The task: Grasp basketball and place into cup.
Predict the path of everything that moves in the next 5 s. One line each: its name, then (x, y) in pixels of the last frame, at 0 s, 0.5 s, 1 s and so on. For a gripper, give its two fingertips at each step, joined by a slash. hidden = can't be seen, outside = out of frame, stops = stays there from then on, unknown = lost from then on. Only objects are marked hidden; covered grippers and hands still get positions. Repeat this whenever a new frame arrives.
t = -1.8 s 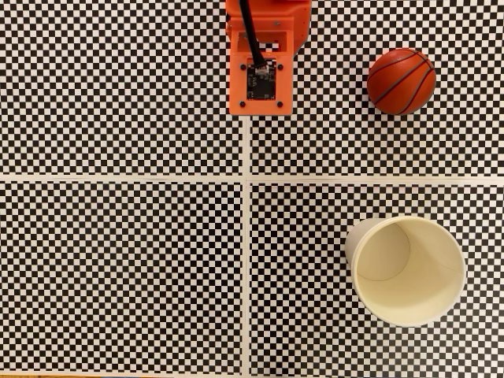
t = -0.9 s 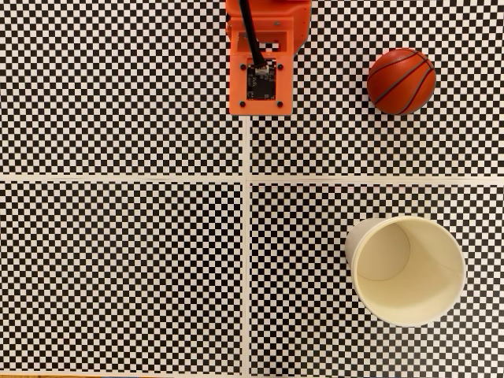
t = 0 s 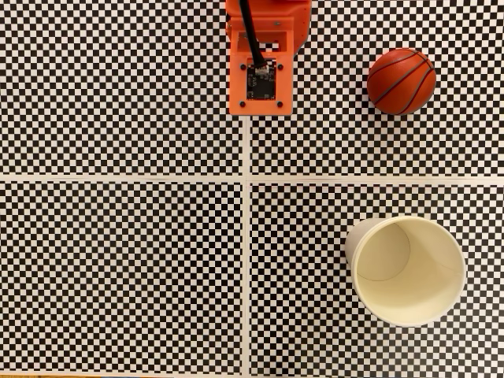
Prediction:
orange robot gripper: (252, 83)/(265, 83) (252, 83)/(265, 83) (252, 83)/(265, 83) (252, 83)/(265, 83) (252, 83)/(265, 83) (252, 84)/(265, 84) (252, 86)/(269, 85) (262, 88)/(298, 74) (291, 90)/(359, 45) (319, 93)/(407, 28) (348, 95)/(431, 28)

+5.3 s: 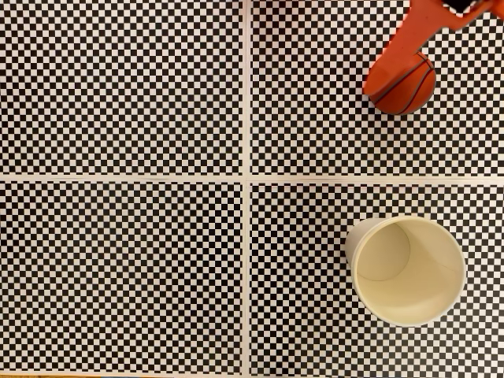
small orange basketball: (402, 81) (402, 81) (402, 81) (401, 81) (400, 82) (399, 85) (398, 84) (401, 82) (410, 76) (408, 81) (412, 107)
orange robot gripper: (366, 94)/(443, 28) (377, 103)/(443, 41) (367, 116)/(430, 60) (354, 120)/(418, 67) (348, 117)/(413, 68) (349, 115)/(411, 70) (358, 112)/(412, 73) (370, 104)/(413, 74) (382, 96)/(420, 69) (376, 101)/(418, 74) (375, 128)/(422, 101)

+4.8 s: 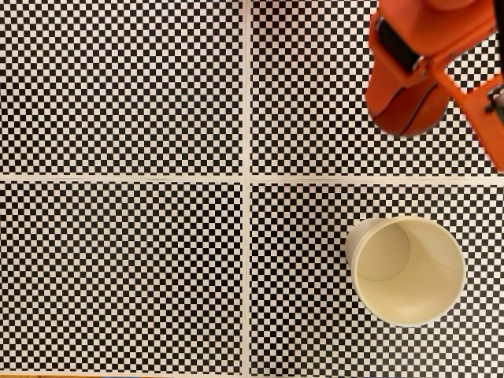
small orange basketball: (407, 95) (421, 132) (447, 170) (438, 224) (431, 271) (423, 283) (420, 288) (433, 275) (431, 278) (428, 281) (419, 277)
orange robot gripper: (373, 116)/(418, 89) (380, 152)/(430, 125) (404, 190)/(456, 163) (392, 237)/(447, 217) (383, 279)/(440, 262) (376, 289)/(432, 273) (376, 294)/(430, 278) (389, 284)/(441, 267) (386, 286)/(440, 269) (384, 288)/(438, 272) (379, 284)/(437, 268)

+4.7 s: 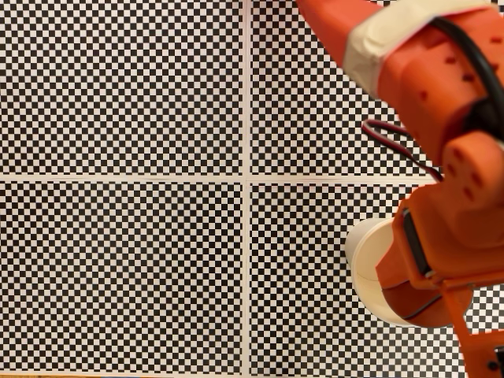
small orange basketball: (428, 283) (414, 272) (400, 262) (391, 256) stops
orange robot gripper: (383, 289)/(437, 273) (376, 281)/(437, 265) (369, 273)/(437, 257) (332, 232)/(409, 220) (249, 141)/(339, 139) (167, 50)/(269, 58) (176, 139)/(271, 146) (216, 161)/(293, 160) (232, 148)/(283, 145) (251, 114)/(277, 110) (258, 91)/(271, 90)

